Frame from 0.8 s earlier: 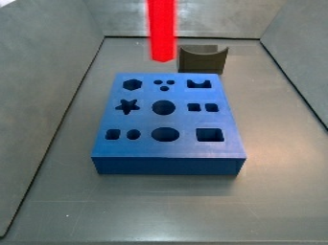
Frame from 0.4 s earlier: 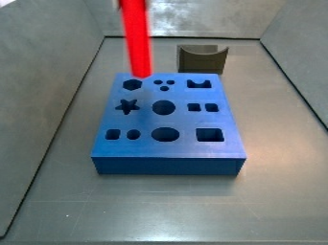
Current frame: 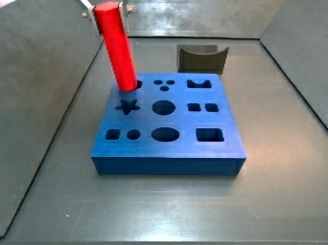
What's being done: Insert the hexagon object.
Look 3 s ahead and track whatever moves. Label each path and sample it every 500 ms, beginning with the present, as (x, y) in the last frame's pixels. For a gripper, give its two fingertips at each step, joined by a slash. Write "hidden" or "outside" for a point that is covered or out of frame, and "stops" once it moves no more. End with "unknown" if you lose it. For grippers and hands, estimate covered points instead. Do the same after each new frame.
red hexagonal peg: (117, 48) (128, 44) (126, 45) (123, 46) (121, 47) (123, 53) (133, 63)
gripper: (124, 30)/(102, 33) (135, 26)/(114, 28) (132, 29)/(111, 32) (131, 30)/(110, 32) (126, 30)/(104, 32) (130, 41)/(109, 42) (142, 58)/(122, 58)

